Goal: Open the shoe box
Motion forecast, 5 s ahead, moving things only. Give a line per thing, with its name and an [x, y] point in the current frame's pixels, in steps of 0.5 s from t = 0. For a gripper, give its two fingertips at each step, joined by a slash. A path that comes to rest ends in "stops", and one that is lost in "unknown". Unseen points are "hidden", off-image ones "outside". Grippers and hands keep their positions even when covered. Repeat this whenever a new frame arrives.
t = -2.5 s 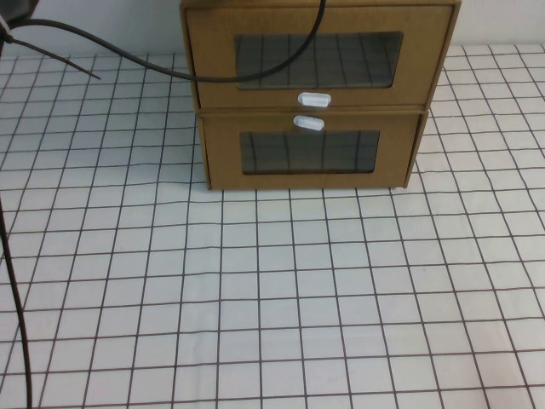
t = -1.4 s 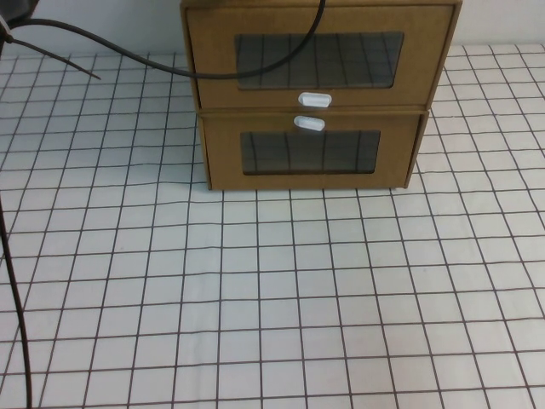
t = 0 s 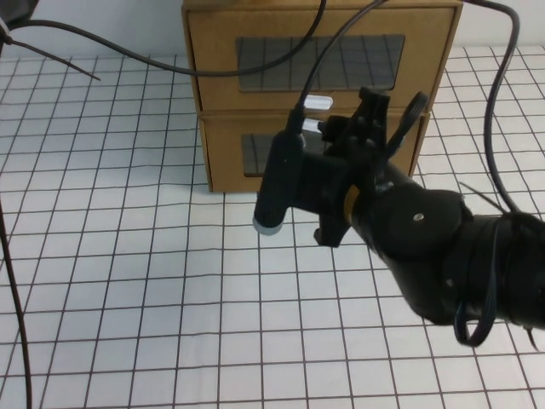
brown cardboard shoe box drawer with window and white handle: [319, 52] [321, 62] [321, 62] [321, 62] [321, 60] [321, 60] [322, 59] [322, 61] [325, 75] [331, 108] [335, 132]
right gripper: [322, 126]/[351, 124] [345, 107]/[368, 104] [320, 104]/[342, 102] [310, 102]/[331, 100] [313, 101]/[332, 99] [313, 101]/[332, 99] [314, 103]/[330, 102] [314, 108]/[329, 107] [315, 138]/[330, 138] [317, 200]/[333, 200] [327, 238]/[344, 237]

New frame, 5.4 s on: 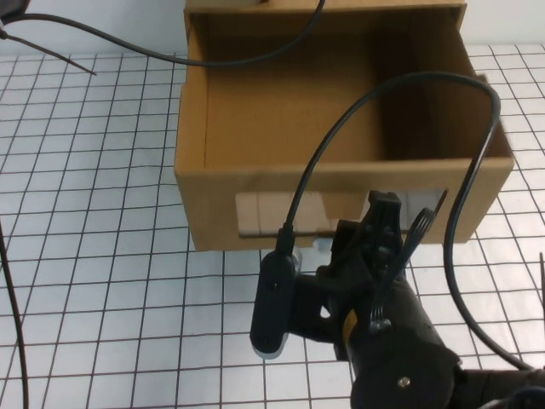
left gripper: [233, 0]/[265, 1] outside outside outside outside [4, 359]/[11, 366] [21, 337]/[35, 343] [28, 344]/[42, 350] stops
right gripper: [336, 238]/[353, 237] [368, 241]/[390, 241] outside outside outside outside outside outside outside outside outside

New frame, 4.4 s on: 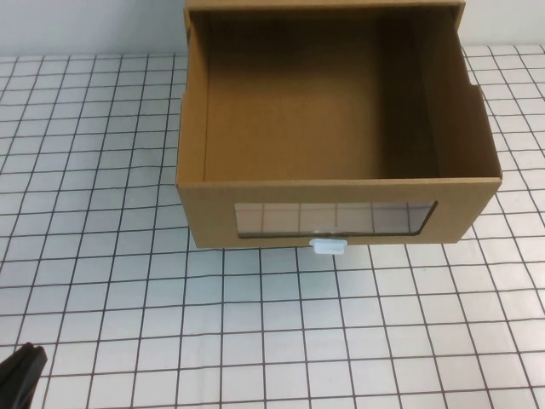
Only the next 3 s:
left gripper: [28, 344]/[42, 350] [28, 344]/[42, 350] [28, 344]/[42, 350] [28, 344]/[42, 350] [28, 344]/[42, 350] [8, 327]/[22, 333] outside

